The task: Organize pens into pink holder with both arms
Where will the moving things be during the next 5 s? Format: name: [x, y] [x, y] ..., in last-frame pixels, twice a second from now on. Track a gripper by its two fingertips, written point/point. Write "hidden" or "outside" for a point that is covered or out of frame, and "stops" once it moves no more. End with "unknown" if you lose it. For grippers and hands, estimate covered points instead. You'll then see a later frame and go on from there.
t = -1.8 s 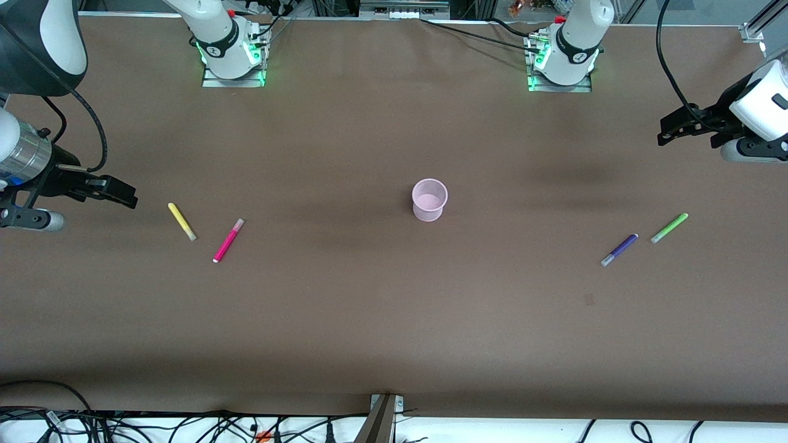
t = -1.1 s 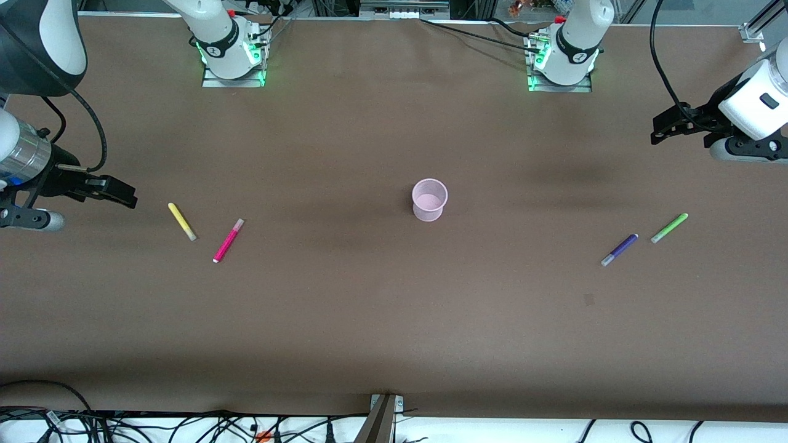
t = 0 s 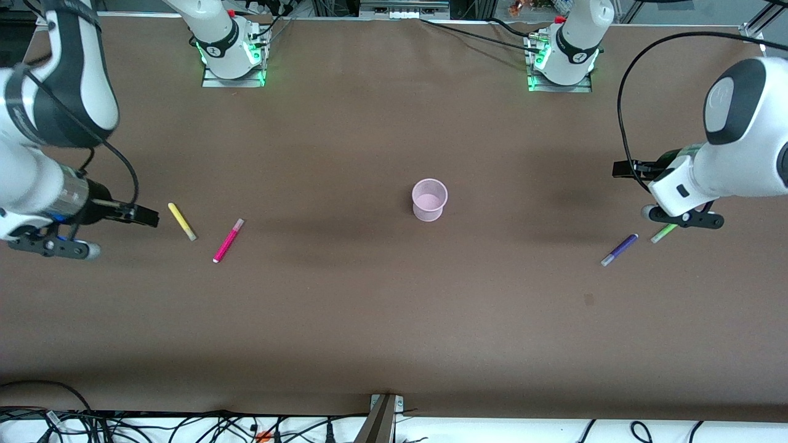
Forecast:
pink pen: [229, 241] [229, 241] [229, 241] [229, 241] [229, 241] [229, 241] [255, 239] [299, 241] [320, 232] [342, 223] [341, 221]
purple pen: [619, 250] [619, 250] [619, 250] [619, 250] [619, 250] [603, 232] [569, 205] [500, 180] [448, 179] [427, 185] [426, 187]
robot's left gripper: [617, 172]/[658, 178] [628, 212]/[660, 231] [631, 228]/[654, 252] [621, 228]/[640, 254] [627, 237]/[636, 251] [615, 224]/[618, 230] [576, 183]/[581, 187] [501, 158]/[507, 157] [438, 162]/[443, 157] [416, 168]/[421, 163] [414, 170]/[419, 164]
robot's right gripper: [114, 216]/[156, 224] [165, 239]/[198, 253] [191, 238]/[219, 254] [203, 238]/[227, 253] [210, 239]/[228, 251] [219, 246]/[225, 250] [244, 245]/[248, 248] [291, 248]/[295, 252] [310, 239]/[316, 244] [332, 229]/[337, 233] [328, 229]/[333, 233]

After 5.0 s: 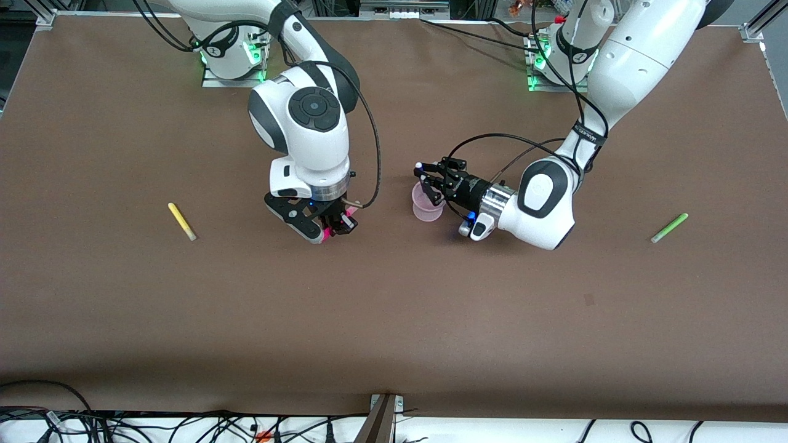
pink pen: [341, 221] [340, 223] [344, 221] [371, 210] [389, 210] [407, 209] [416, 208] [416, 205] stops
robot's left gripper: [414, 170]/[419, 164] [413, 172]/[420, 164] [419, 194]/[438, 170] [510, 210]/[536, 193] [587, 213]/[624, 210] [647, 115]/[698, 116] [646, 117]/[696, 117] [642, 121]/[690, 124] [644, 142]/[693, 144] [657, 144]/[708, 146] [633, 139]/[685, 144]
robot's right gripper: [328, 229]/[333, 233] [328, 229]/[333, 234] [329, 229]/[335, 234] [366, 215]/[371, 219] [398, 223]/[402, 227] [403, 217]/[407, 221] [403, 209]/[406, 213] [400, 207]/[404, 211] [404, 200]/[408, 204] [403, 202]/[407, 206] [400, 197]/[414, 209]

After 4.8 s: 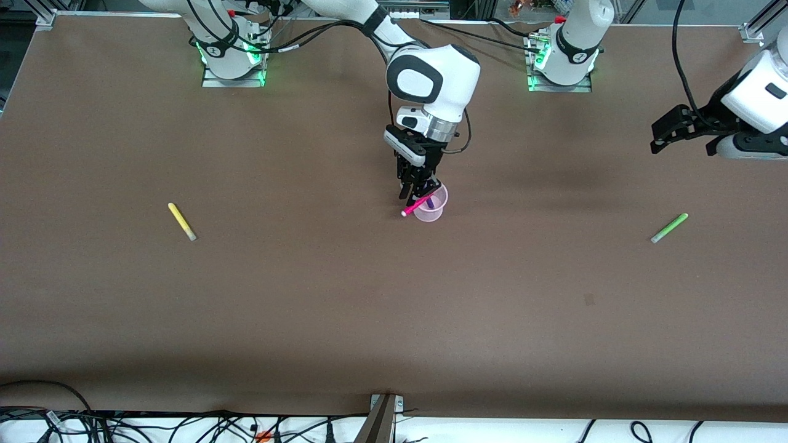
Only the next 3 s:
robot's left gripper: [653, 148]/[704, 150] [633, 136]/[684, 141] [645, 139]/[697, 142] stops
robot's right gripper: [404, 199]/[410, 205] [396, 192]/[417, 212] [360, 192]/[385, 215] [229, 184]/[270, 205] [127, 201]/[174, 205] [118, 205]/[165, 207] [120, 218]/[163, 220]

